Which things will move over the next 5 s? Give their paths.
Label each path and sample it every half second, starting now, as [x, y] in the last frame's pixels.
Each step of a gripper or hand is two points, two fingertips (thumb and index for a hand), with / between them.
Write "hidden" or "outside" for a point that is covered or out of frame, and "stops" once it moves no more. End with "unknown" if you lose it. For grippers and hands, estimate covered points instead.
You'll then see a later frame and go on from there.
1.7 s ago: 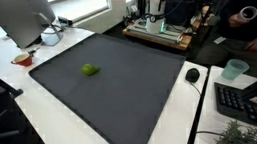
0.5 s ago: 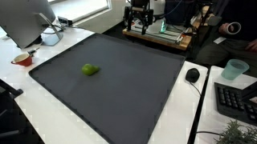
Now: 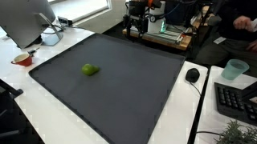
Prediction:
white VR controller: [253, 25] [250, 26] [247, 26] [244, 30] [239, 37] [236, 37] [245, 28] [243, 28] [234, 34] [235, 34] [239, 30]
hand on the left: [249, 20]/[249, 28] [246, 22]/[246, 30] [243, 23]/[242, 31] [240, 26]/[239, 34] [234, 34]/[234, 41] [231, 35]/[232, 42] [240, 26]/[242, 33] [238, 25]/[241, 33] [231, 31]/[233, 39] [232, 32]/[234, 39] [235, 29]/[237, 36]
gripper: [128, 36]/[139, 41] [118, 37]/[127, 42] [115, 36]/[120, 41] [114, 35]/[119, 40] [116, 33]/[120, 39] [118, 38]/[123, 45] [117, 41]/[121, 48] [117, 42]/[122, 48] [112, 46]/[116, 52] [108, 53]/[113, 61] [108, 54]/[112, 62]

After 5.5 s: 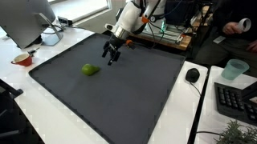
green pear: [90, 70] [90, 70] [90, 70] [90, 70] [90, 70] [90, 70] [89, 70] [88, 69] [87, 69] [86, 67] [86, 66]
white VR controller: [242, 26] [246, 29] [243, 32] [239, 33] [238, 36] [237, 37] [238, 36] [239, 33] [241, 30] [244, 27] [245, 25]
hand on the left: [237, 26]/[240, 32] [242, 29]/[244, 35] [238, 31]/[241, 38] [234, 31]/[235, 39] [233, 33]/[234, 42] [232, 34]/[233, 42] [233, 33]/[233, 41] [234, 31]/[234, 39] [235, 28]/[235, 35] [238, 25]/[239, 32] [240, 24]/[240, 32]
gripper: [104, 57]/[109, 65] [97, 59]/[103, 66] [98, 62]/[103, 70] [97, 63]/[102, 71] [95, 63]/[99, 71] [94, 65]/[98, 73] [94, 69]/[96, 73] [94, 69]/[96, 73] [93, 68]/[95, 72] [92, 67]/[94, 71] [92, 66]/[94, 69]

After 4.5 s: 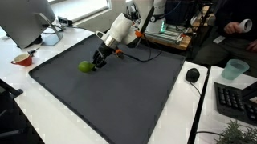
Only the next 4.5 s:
green pear: [86, 67] [86, 66] [85, 64] [86, 64] [86, 63] [86, 63] [87, 64] [91, 67] [93, 69] [94, 69]
white VR controller: [244, 26] [245, 25] [246, 23] [249, 21] [251, 18] [251, 18] [250, 18] [249, 20] hidden hidden
hand on the left: [239, 25]/[240, 32] [240, 24]/[240, 32] [241, 23]/[240, 31] [244, 20]/[243, 29] [246, 17]/[245, 27] [246, 16]/[246, 25] [246, 17]/[247, 25] [244, 18]/[246, 26] outside outside
gripper: [92, 67]/[94, 71] [92, 66]/[94, 69] [92, 65]/[93, 68] [92, 64]/[94, 68] [92, 64]/[94, 67] [92, 64]/[94, 67] [93, 65]/[95, 68] [96, 67]/[98, 70] [98, 68]/[101, 72] [97, 65]/[102, 71]

